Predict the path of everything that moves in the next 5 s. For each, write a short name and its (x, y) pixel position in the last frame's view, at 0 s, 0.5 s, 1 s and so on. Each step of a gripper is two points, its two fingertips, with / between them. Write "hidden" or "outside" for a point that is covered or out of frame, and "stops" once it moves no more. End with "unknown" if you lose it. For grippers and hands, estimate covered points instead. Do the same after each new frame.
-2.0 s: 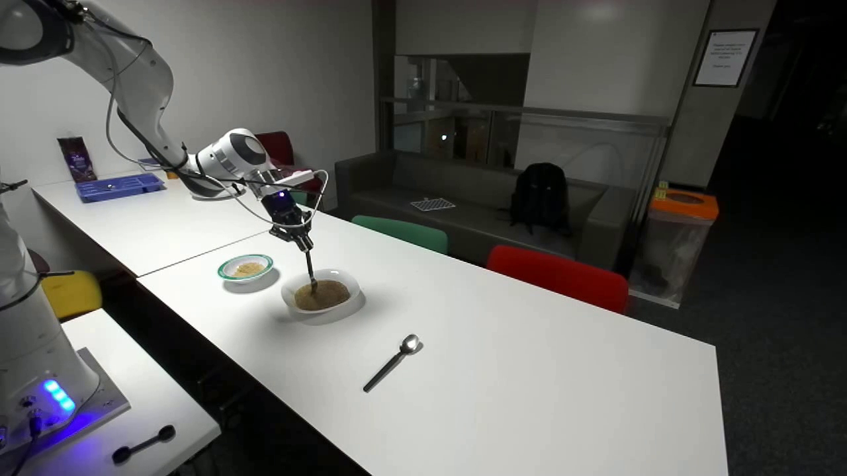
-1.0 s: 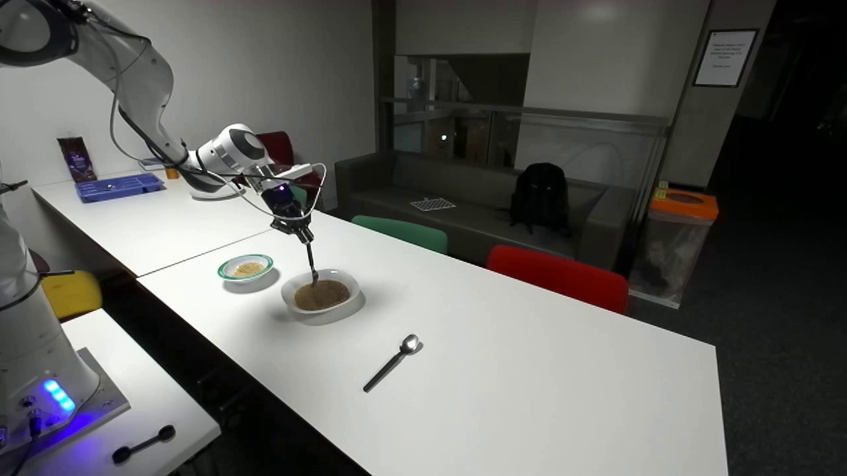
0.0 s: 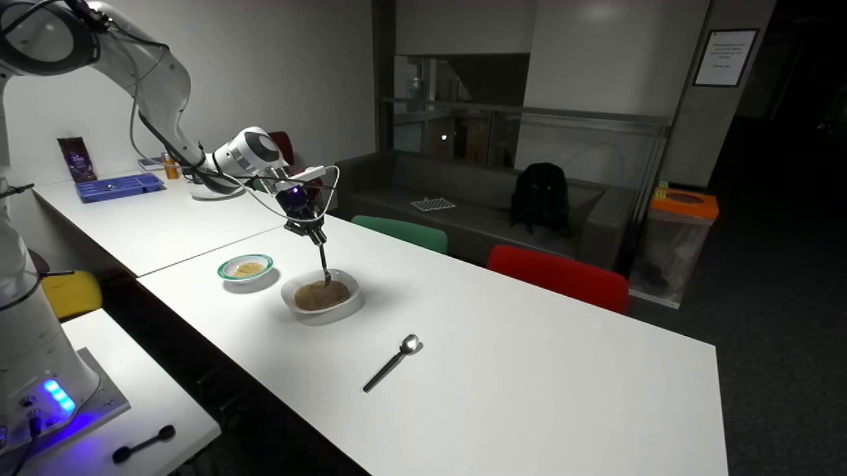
black-handled fork: (323, 262) (329, 265) (334, 269) (335, 273) (332, 276) (329, 279) (327, 280) (323, 279) (319, 276) (315, 272) (312, 269)
gripper: (324, 243)/(322, 245) (331, 245)/(328, 247) (336, 250)/(333, 252) (338, 256)/(335, 258) (335, 261)/(331, 262) (331, 262)/(328, 263) (329, 262)/(326, 264) (325, 260)/(321, 262) (321, 258)/(318, 260) (316, 254)/(313, 255) (314, 252)/(311, 253)

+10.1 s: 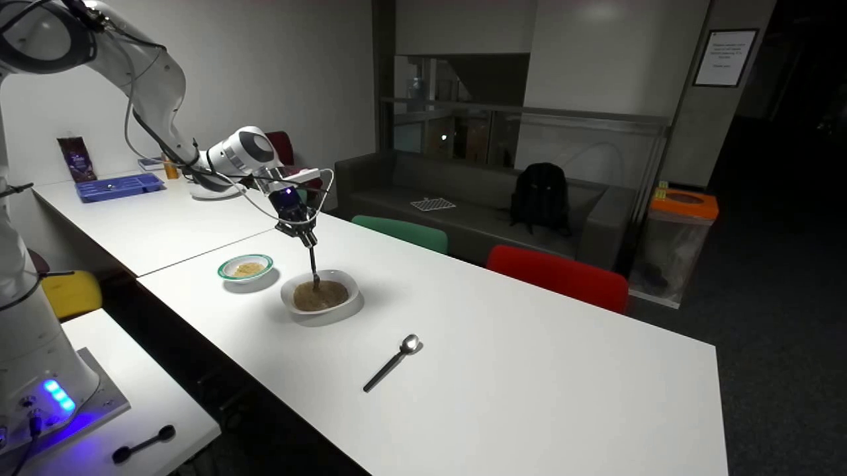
gripper: (315, 245)/(312, 247) (316, 244)/(313, 245) (323, 244)/(320, 246) (330, 247)/(327, 248) (332, 251)/(328, 252) (330, 256)/(327, 257) (329, 255)/(326, 256) (330, 252)/(327, 254) (328, 248)/(325, 250) (325, 244)/(323, 245) (323, 242)/(321, 243)

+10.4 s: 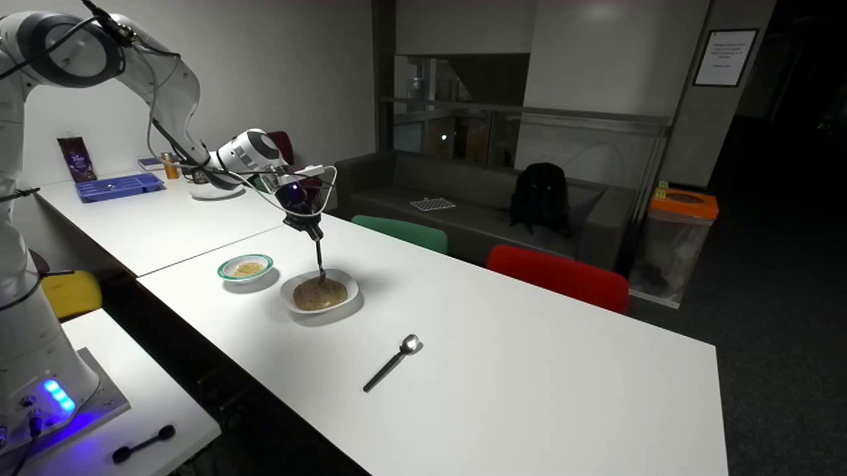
black-handled fork: (319, 258) (319, 256) (324, 255) (333, 254) (332, 256) (329, 259) (325, 263) (324, 266) (326, 273) (327, 281) (330, 283)
gripper: (321, 239)/(319, 240) (320, 238)/(318, 239) (326, 236)/(323, 237) (336, 235)/(333, 236) (338, 240)/(335, 241) (333, 247)/(330, 248) (332, 256)/(328, 257) (333, 262)/(329, 263) (334, 271)/(331, 272) (336, 278)/(333, 279) (338, 280)/(335, 282)

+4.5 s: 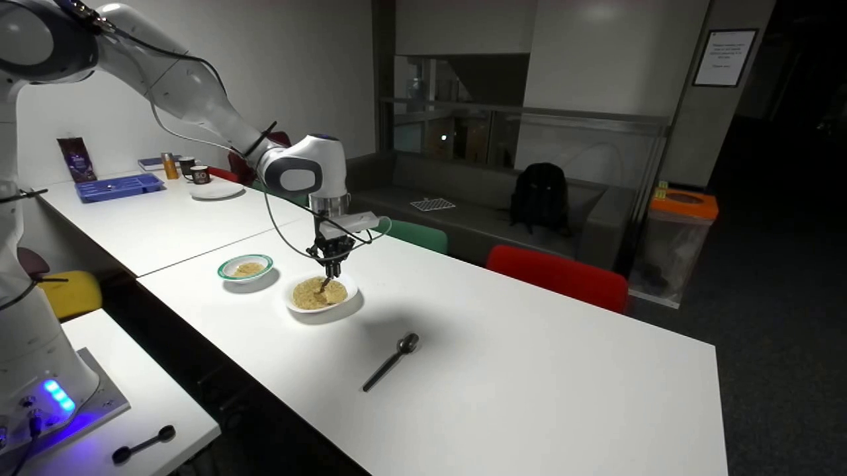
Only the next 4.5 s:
black-handled fork: (327, 280) (330, 283) (330, 285) (332, 287) (333, 288) (334, 289) (335, 290) stops
gripper: (336, 277)/(333, 279) (338, 280)/(335, 282) (340, 282)/(337, 283) (343, 284)/(339, 285) (344, 285)/(341, 286) (345, 287)/(342, 288) stops

